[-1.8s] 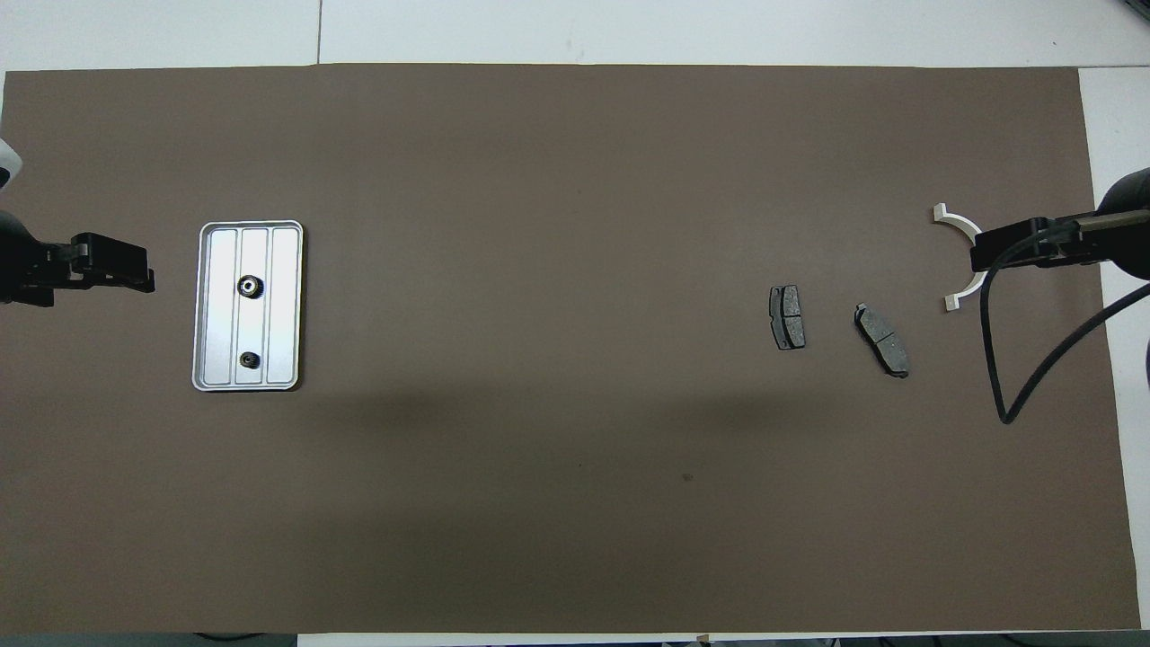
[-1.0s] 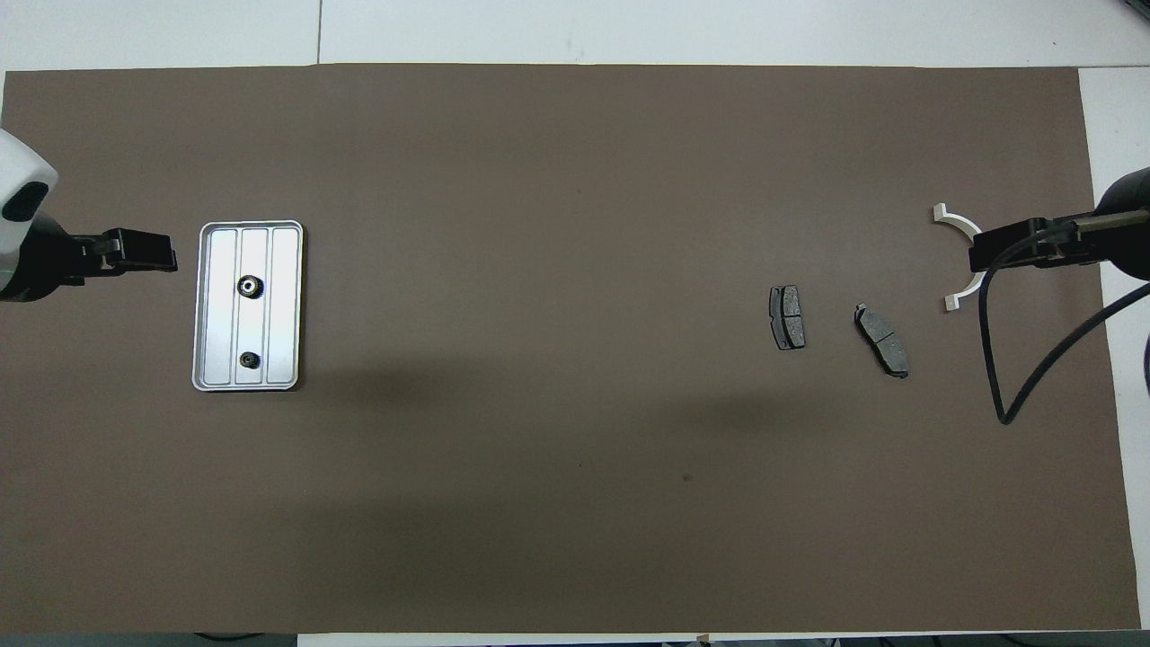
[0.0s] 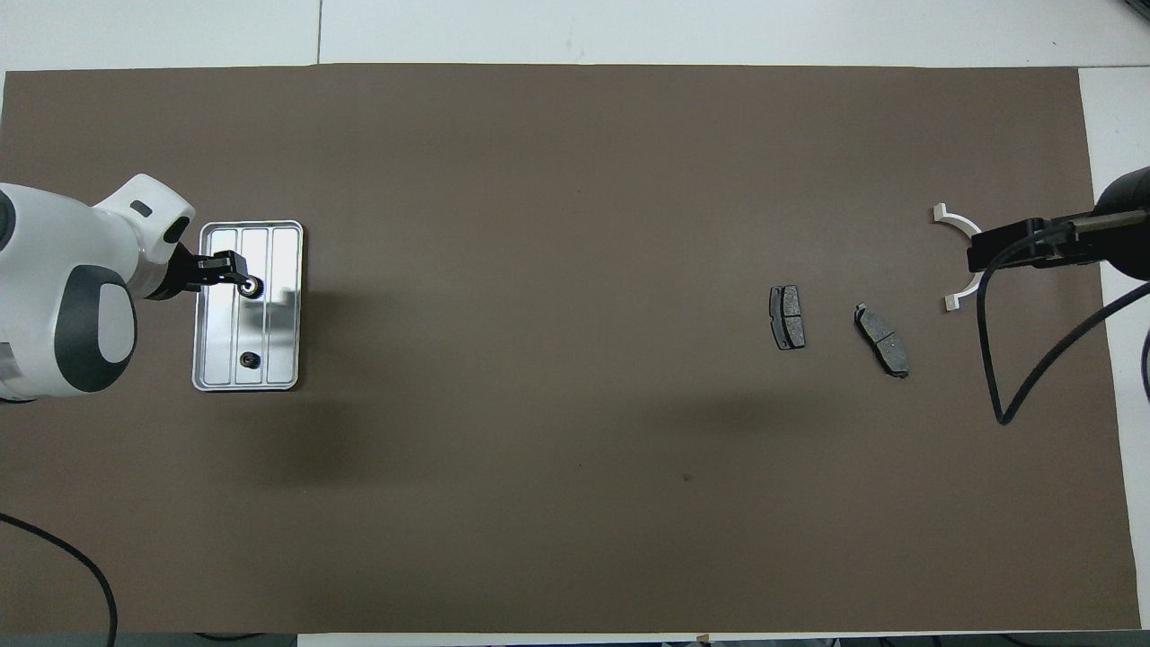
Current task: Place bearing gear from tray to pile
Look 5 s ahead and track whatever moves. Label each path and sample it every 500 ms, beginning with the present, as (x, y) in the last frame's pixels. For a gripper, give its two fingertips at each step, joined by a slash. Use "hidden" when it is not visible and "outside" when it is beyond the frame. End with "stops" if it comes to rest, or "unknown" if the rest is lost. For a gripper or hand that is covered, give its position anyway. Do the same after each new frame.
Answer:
larger black bearing gear: (250, 286) (250, 286) (250, 286) (250, 286) (250, 286) (259, 267) hidden hidden hidden (514, 309) (514, 309)
robot's left gripper: (237, 274)/(191, 281) (248, 271)/(215, 276) (252, 272)/(220, 278) (266, 274)/(233, 281) (263, 277)/(231, 284) (260, 274)/(237, 279) (428, 253)/(406, 264) (526, 295)/(506, 307) (523, 299)/(504, 311) (526, 291)/(480, 318) (376, 286)/(307, 304)
robot's right gripper: (1079, 251)/(977, 259) (1080, 251)/(977, 258) (1085, 250)/(980, 259) (1078, 250)/(973, 260) (1067, 250)/(963, 261) (1057, 251)/(953, 263) (1057, 251)/(953, 263) (1057, 251)/(953, 263) (1054, 254)/(951, 266) (1052, 259)/(950, 271) (983, 274)/(883, 279)

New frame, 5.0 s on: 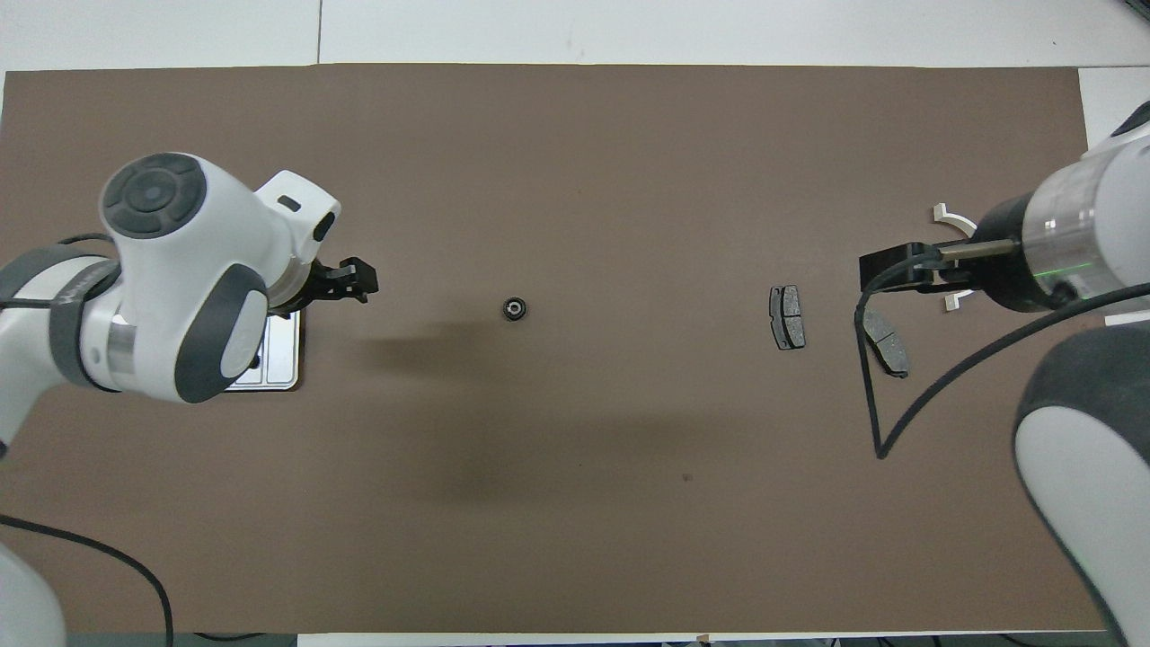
smaller black bearing gear: (250, 359) (250, 359) (250, 359) (250, 359) (250, 359) (250, 359) (250, 359) (250, 359) (250, 359) (315, 322) (379, 286)
robot's left gripper: (360, 291)/(290, 307) (251, 328)/(194, 334) (250, 342)/(208, 348) (258, 354)/(218, 359) (265, 359)/(225, 365) (262, 358)/(228, 363) (262, 354)/(229, 359) (262, 354)/(233, 359) (258, 355)/(242, 357) (260, 320)/(243, 324) (413, 287)/(396, 294)
robot's right gripper: (969, 277)/(869, 281) (749, 305)/(662, 286) (622, 318)/(553, 290) (565, 309)/(505, 286) (549, 318)/(493, 296) (542, 322)/(491, 303) (534, 312)/(492, 295) (526, 299)/(505, 290) (526, 299)/(506, 291) (570, 263)/(549, 256) (766, 172)/(739, 175)

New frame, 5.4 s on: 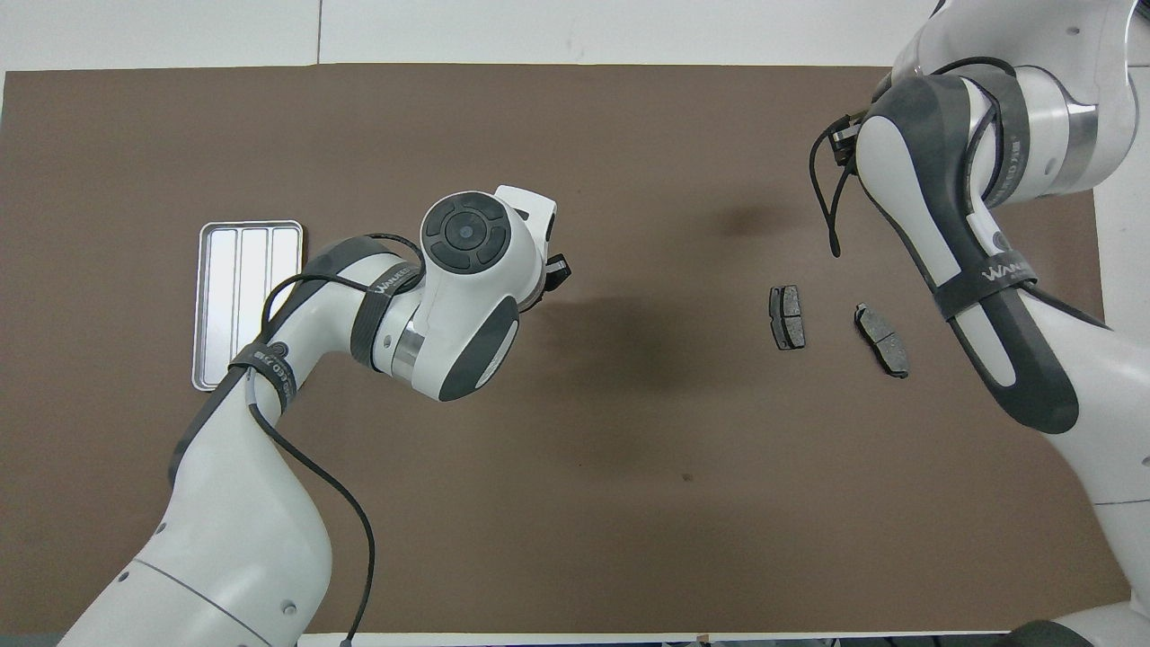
robot's left gripper: (532, 292)/(518, 299) (528, 288)/(514, 296) (533, 286)/(504, 302) (409, 235)/(342, 270) (189, 295)/(93, 322) (160, 309)/(65, 331) (161, 299)/(68, 321) (164, 303)/(72, 325) (142, 304)/(45, 326) stops
robot's right gripper: (867, 148)/(843, 155) (865, 168)/(844, 175) (850, 175)/(831, 183) (856, 176)/(815, 189) (762, 212)/(693, 210) (608, 304)/(544, 278) (565, 331)/(507, 306) (555, 321)/(500, 298) (556, 309)/(504, 289) (535, 297)/(520, 291) (550, 289)/(536, 284)

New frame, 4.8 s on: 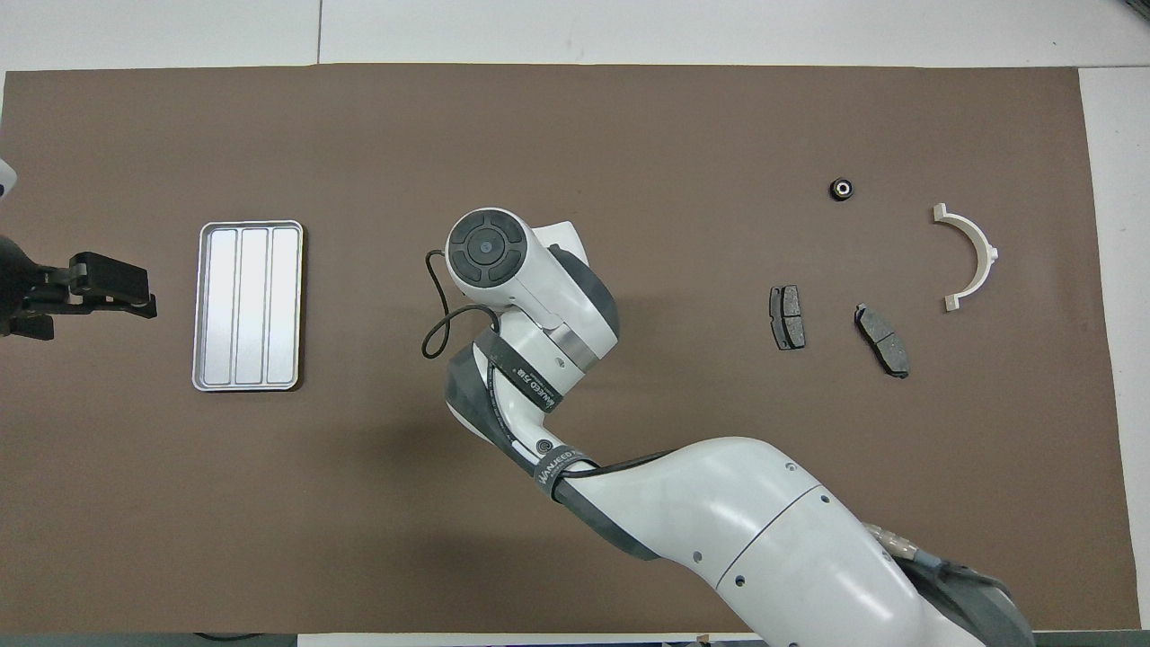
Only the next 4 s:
robot's right gripper: (534, 296)/(520, 289) (646, 224)/(629, 221) (763, 181)/(747, 181) (780, 187)/(765, 189) (789, 185)/(753, 189) (810, 170)/(748, 176) (865, 160)/(795, 169) (955, 191)/(866, 201) (1072, 244)/(968, 269)

